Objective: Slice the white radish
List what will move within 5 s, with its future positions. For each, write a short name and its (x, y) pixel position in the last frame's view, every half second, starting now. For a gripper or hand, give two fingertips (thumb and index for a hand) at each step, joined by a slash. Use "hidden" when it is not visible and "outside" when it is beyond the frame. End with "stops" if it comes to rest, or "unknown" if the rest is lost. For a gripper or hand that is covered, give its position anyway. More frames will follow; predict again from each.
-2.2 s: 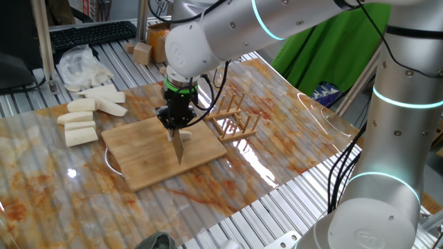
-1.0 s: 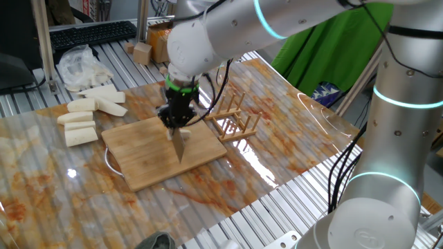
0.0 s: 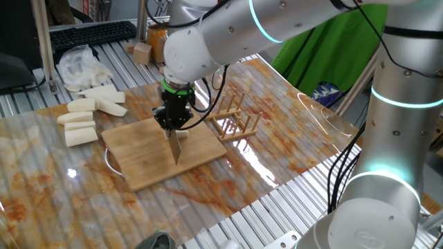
white radish piece: (176, 134) (177, 134) (178, 134) (178, 133) (175, 132) (172, 130) stops
human hand: outside outside outside outside outside outside (161, 124)/(161, 133) (161, 124)/(163, 133) (161, 124)/(163, 133) (155, 103)/(155, 113) (145, 71)/(143, 82)

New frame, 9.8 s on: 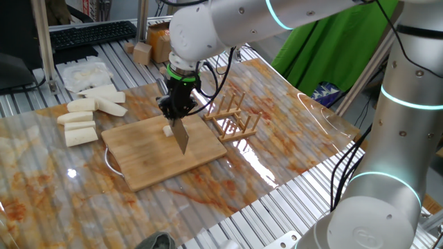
steel cleaver knife: (176, 124) (178, 124) (178, 126) (179, 127) (179, 129) (176, 133) (176, 132) (175, 133) (174, 135) (174, 134) (175, 131)
small white radish slice: (167, 131) (167, 131) (167, 131) (167, 131) (167, 131) (167, 131) (167, 131) (161, 123) (153, 113) (147, 108) (145, 108)
gripper: (172, 124)/(172, 124) (172, 124)/(173, 124) (173, 126)/(173, 126) (173, 127)/(174, 127) (172, 130)/(173, 130) (170, 132)/(171, 132) (171, 131)/(171, 131) (172, 131)/(172, 131) (169, 134)/(169, 134) (168, 134)/(168, 134) (171, 131)/(171, 131)

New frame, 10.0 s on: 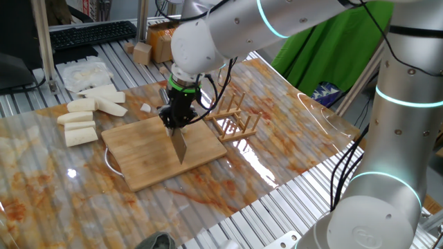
steel cleaver knife: (176, 133) (181, 127) (181, 127) (182, 127) (180, 131) (180, 133) (180, 134) (178, 136) (176, 138) (178, 135) (181, 131)
small white radish slice: (170, 131) (170, 131) (170, 131) (170, 131) (170, 131) (165, 130) (161, 130) stops

